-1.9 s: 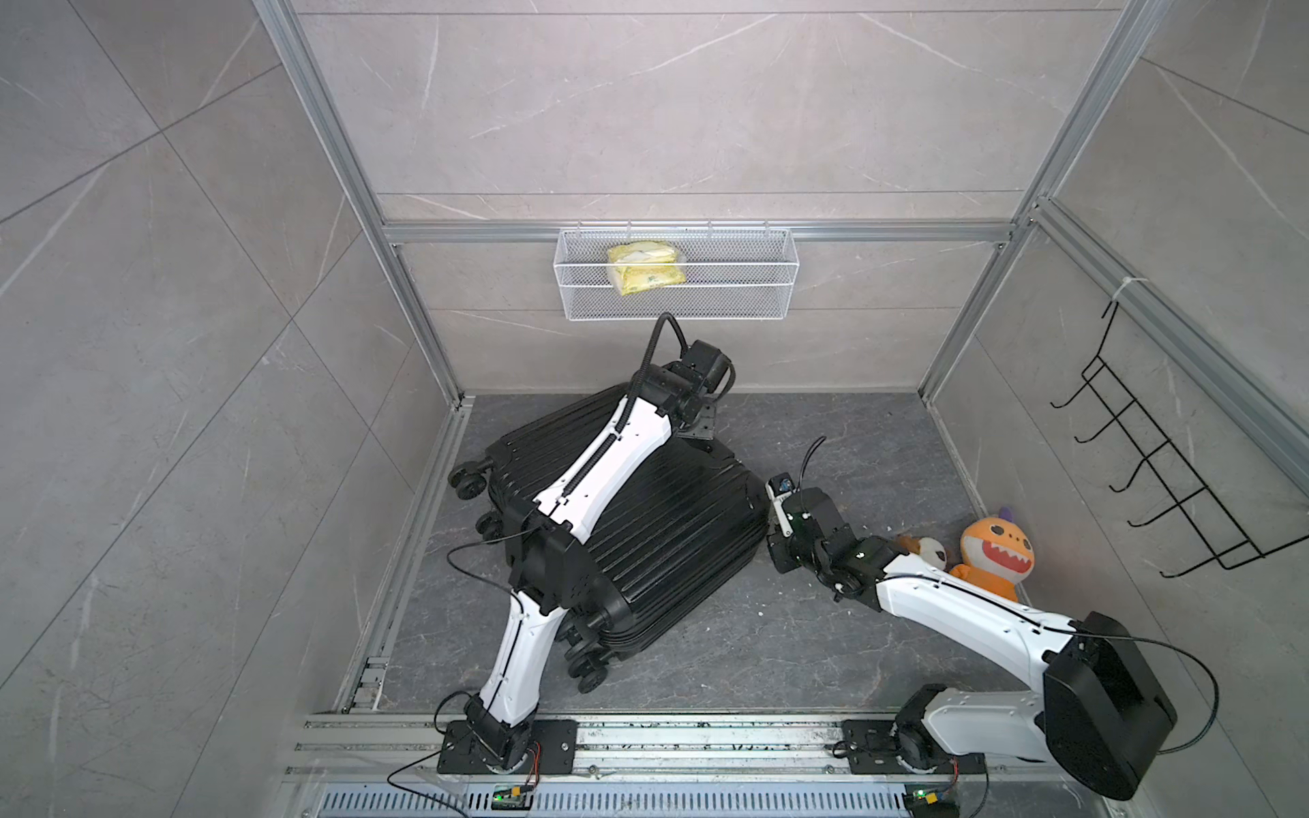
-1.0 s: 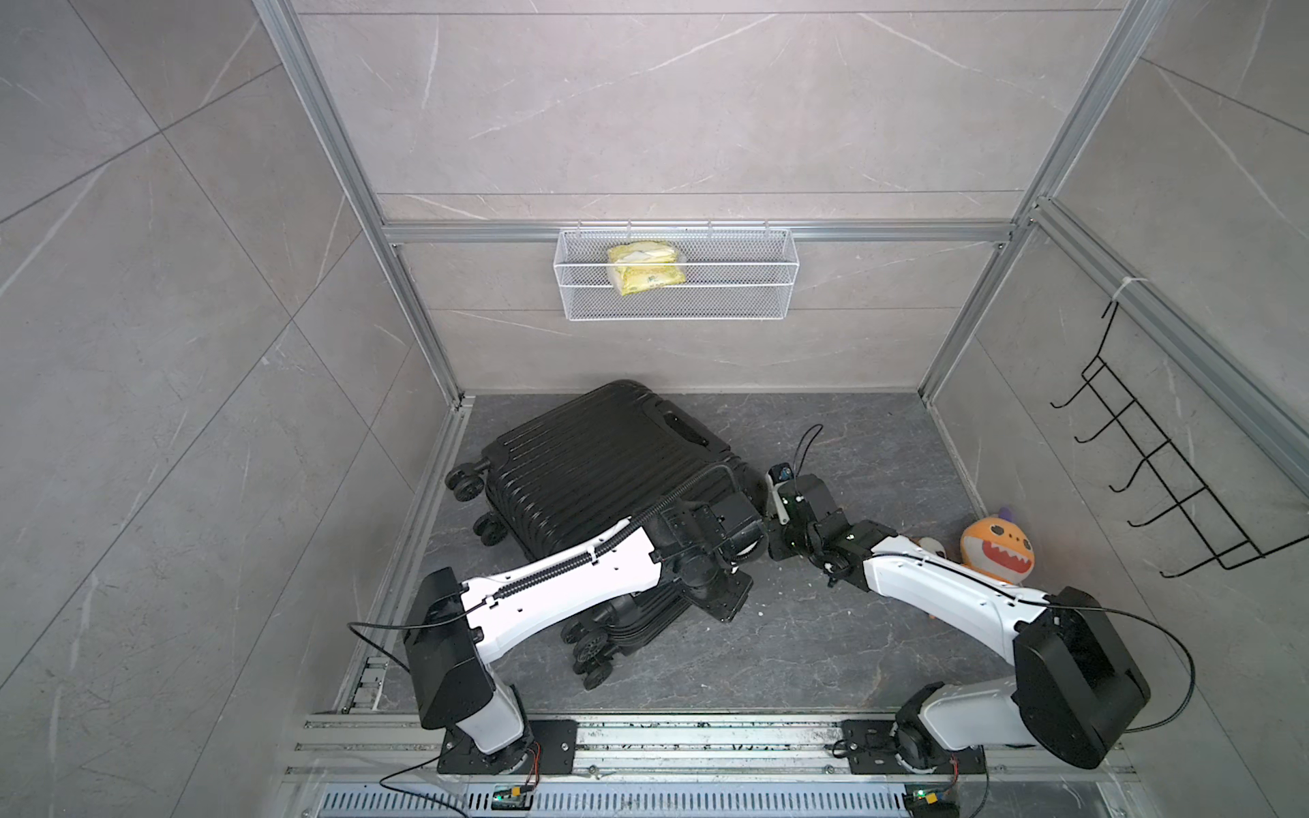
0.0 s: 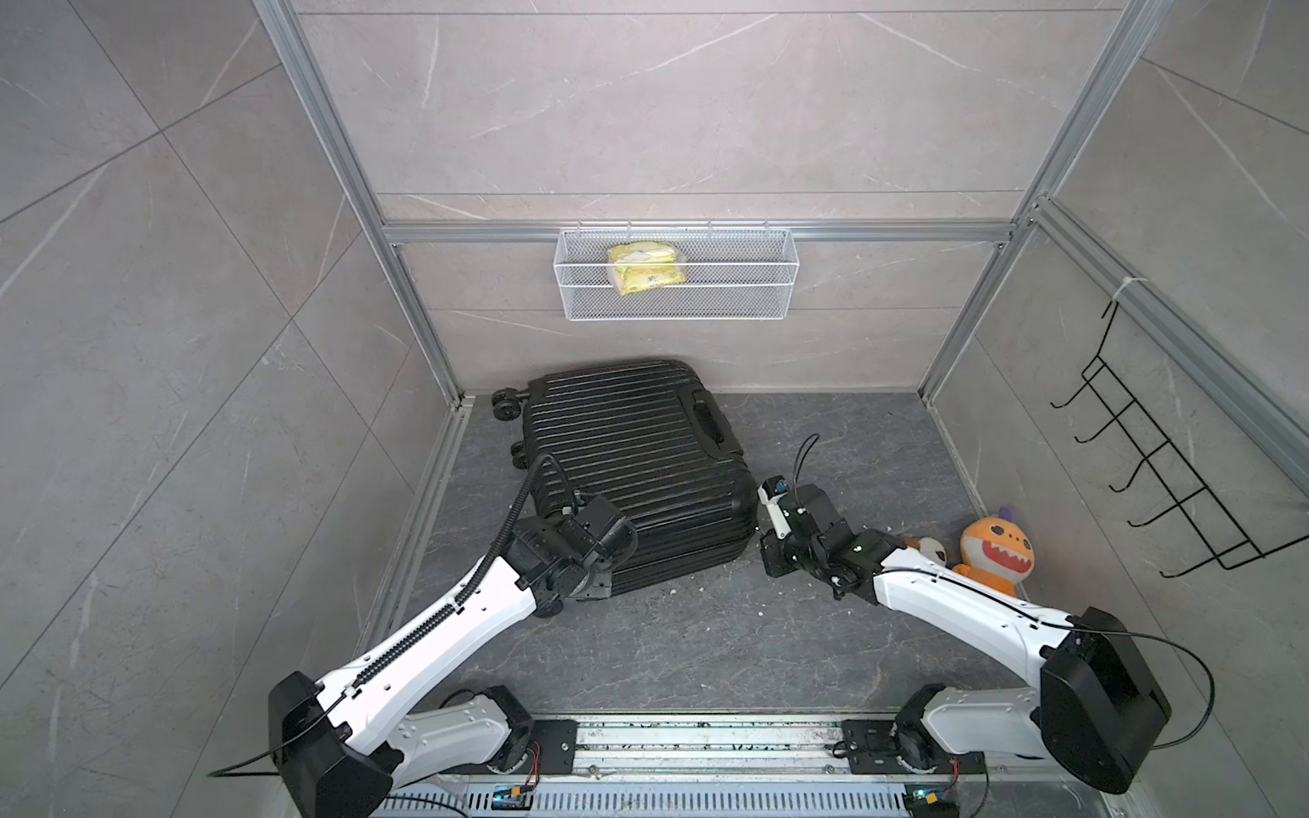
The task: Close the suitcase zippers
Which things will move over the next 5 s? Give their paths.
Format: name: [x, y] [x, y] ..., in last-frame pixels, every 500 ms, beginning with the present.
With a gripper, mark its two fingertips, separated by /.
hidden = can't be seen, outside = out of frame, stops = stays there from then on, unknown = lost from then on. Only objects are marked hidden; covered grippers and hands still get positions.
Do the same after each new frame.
black hard-shell suitcase: [632, 476] [612, 474] [608, 474] [608, 474] [607, 473] [605, 469] [601, 471] [593, 475] [589, 481] [590, 492] [585, 506]
left gripper: [585, 597]/[609, 591] [646, 497]/[673, 491] [697, 448]/[714, 444] [683, 462]/[700, 458] [681, 465]/[697, 461] [678, 470]/[695, 466] [674, 476]/[690, 472] [665, 485]/[681, 482] [660, 495]/[677, 493] [666, 500]/[683, 495] [671, 506]/[690, 494]
right gripper: [757, 538]/[759, 532] [728, 546]/[730, 540] [722, 552]/[724, 546] [722, 552]/[724, 546] [721, 554]/[723, 548] [719, 557]/[721, 551] [716, 563]/[718, 557] [704, 573]/[706, 567] [701, 576]/[703, 569] [714, 547]/[716, 539] [727, 503]/[729, 497]

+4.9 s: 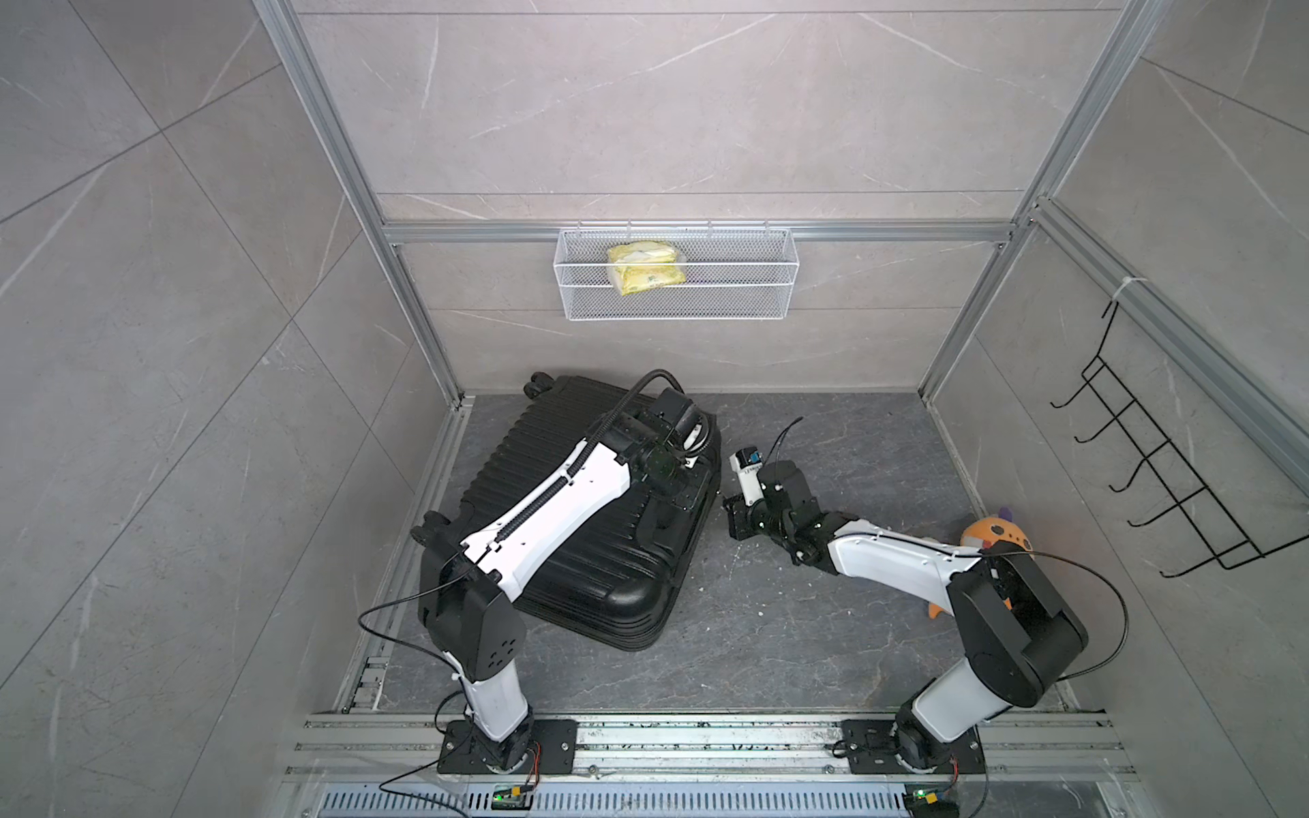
black hard-shell suitcase: [583, 507] [595, 503] [622, 488] [630, 481] [627, 479] [626, 479] stops
left gripper: [673, 503]/[691, 491] [665, 519]/[683, 507] [663, 525]/[683, 511] [632, 524]/[654, 510] [624, 517]/[646, 501] [655, 522]/[677, 507] [663, 525]/[685, 511] [663, 528]/[684, 513] stops
right gripper: [722, 507]/[724, 501] [749, 485]/[751, 479] [773, 503]/[774, 497] [771, 520]/[773, 514] [761, 527]/[763, 521] [757, 528]/[759, 521] [756, 520]/[758, 514] [755, 511]/[757, 504] [755, 501]/[757, 495] [756, 490]/[758, 484] [756, 479]/[759, 473]

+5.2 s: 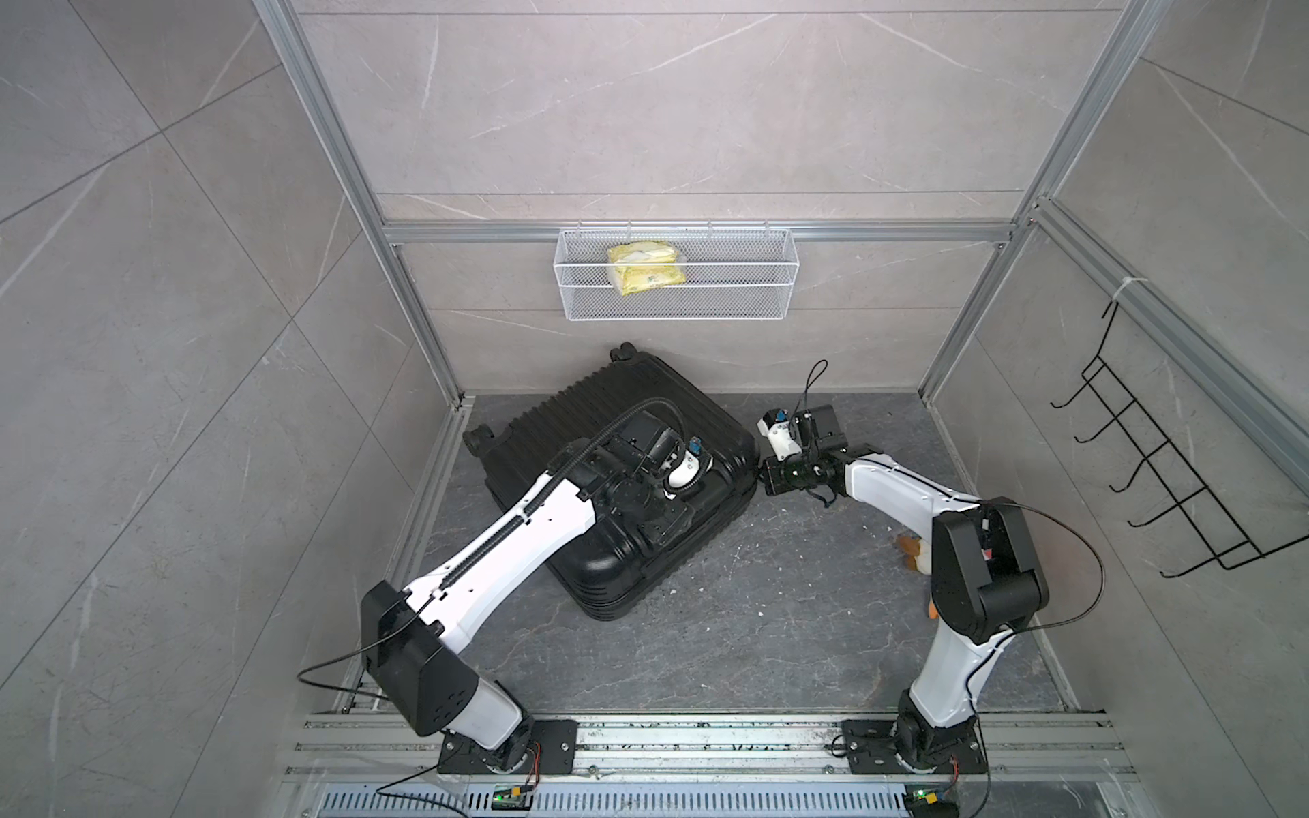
black hard-shell suitcase: [618, 481] [642, 481] [654, 474] [648, 459] [619, 457] [614, 458] [614, 458] [619, 455] [626, 455] [629, 460] [630, 465]
left gripper: [657, 538]/[679, 517] [685, 560]/[716, 532] [667, 591]/[685, 566] [620, 566]/[642, 558] [591, 547]/[614, 540] [578, 537]/[602, 524] [577, 542]/[597, 526] [577, 530]/[597, 514] [573, 519]/[593, 503] [568, 515]/[587, 499] [563, 515]/[582, 499]
right gripper: [757, 474]/[759, 468] [781, 476]/[783, 470] [792, 487]/[794, 481] [768, 522]/[771, 516] [727, 546]/[730, 540] [713, 550]/[715, 544] [712, 550]/[714, 544] [709, 553]/[711, 547] [716, 548]/[719, 542] [731, 531]/[733, 525] [745, 512]/[747, 506]

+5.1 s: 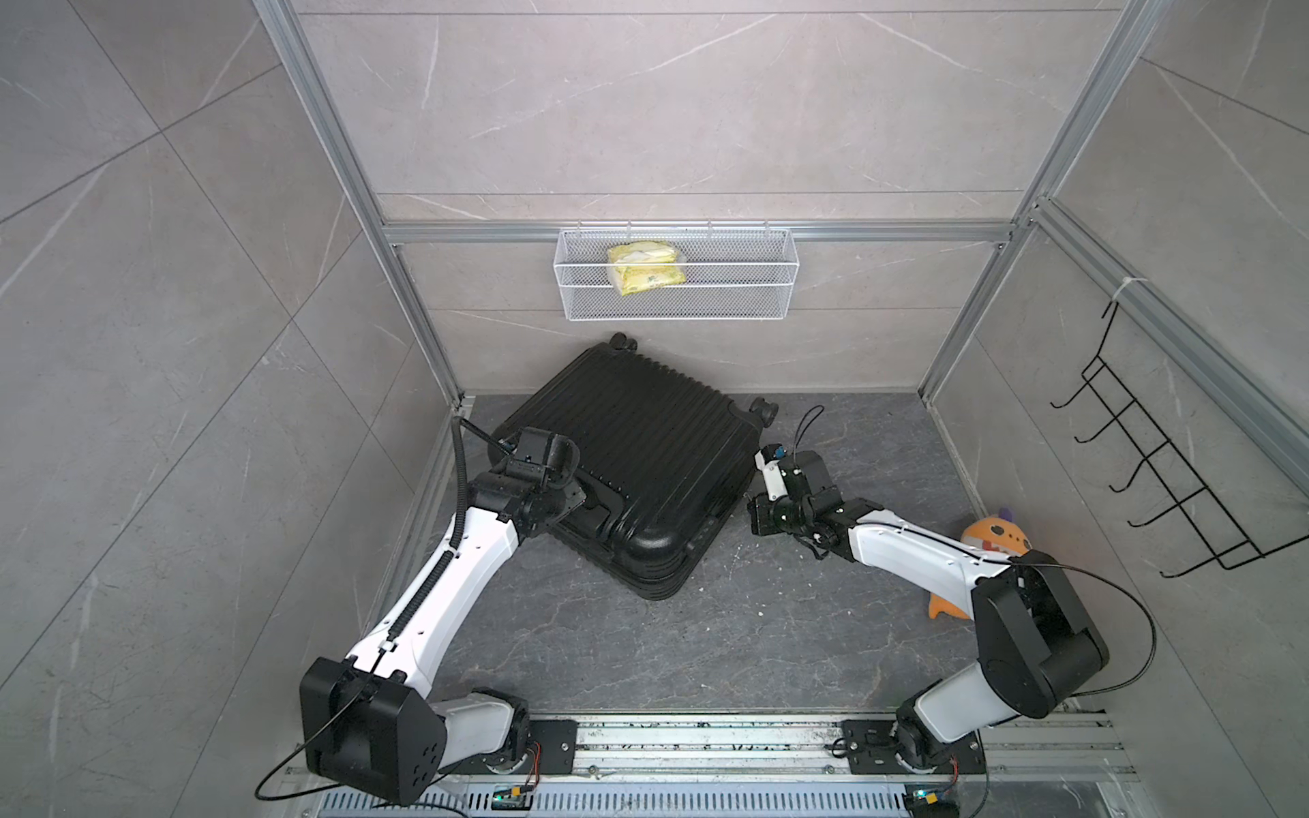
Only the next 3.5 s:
left gripper: [562, 515]/[581, 499] [556, 519]/[575, 503] [554, 519]/[573, 503] [575, 517]/[585, 493] [584, 519]/[585, 488] [539, 533]/[544, 508] [545, 557]/[541, 535] [555, 549]/[551, 528]
right gripper: [747, 509]/[749, 503] [761, 491]/[763, 485] [763, 476]/[765, 470] [791, 473]/[793, 464] [828, 485]/[830, 473] [850, 524]/[852, 508] [841, 536]/[845, 511] [830, 539]/[833, 503]

